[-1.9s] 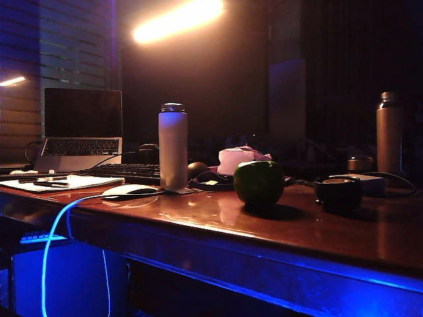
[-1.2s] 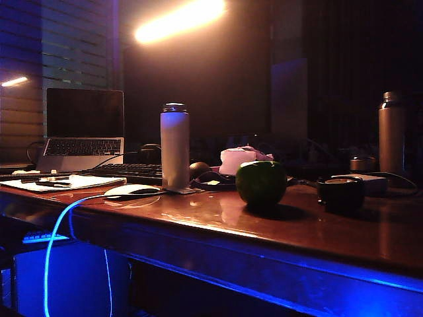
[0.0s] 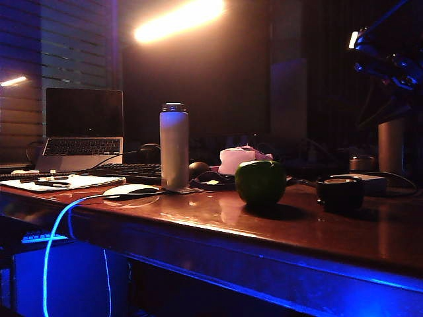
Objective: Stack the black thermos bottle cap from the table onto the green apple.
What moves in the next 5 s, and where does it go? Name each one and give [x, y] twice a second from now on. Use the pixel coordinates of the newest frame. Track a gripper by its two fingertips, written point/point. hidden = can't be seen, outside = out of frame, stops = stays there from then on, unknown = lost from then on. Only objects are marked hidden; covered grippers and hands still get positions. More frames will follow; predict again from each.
black thermos bottle cap: [339, 193] [339, 193] [339, 193] [339, 193] [340, 193] [338, 179] [332, 138] [286, 125] [264, 136] [262, 143] [259, 147]
robot's right gripper: [360, 124]/[361, 124] [336, 136]/[368, 137] [339, 188]/[357, 170] [331, 195]/[348, 174] [322, 202]/[338, 182] [322, 198]/[338, 184] [309, 143]/[332, 137] [251, 101]/[276, 99] [240, 139]/[264, 135] [238, 140]/[263, 136] [234, 152]/[263, 146]

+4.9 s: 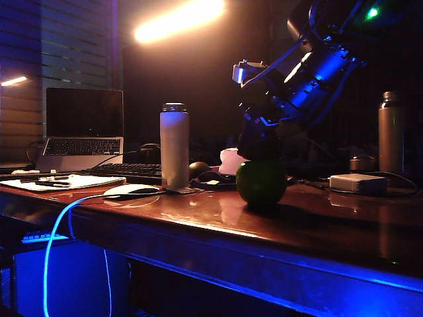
robot's right gripper: [236, 148]/[261, 144] [233, 146]/[263, 141] [241, 84]/[263, 82] outside outside outside outside outside outside outside outside

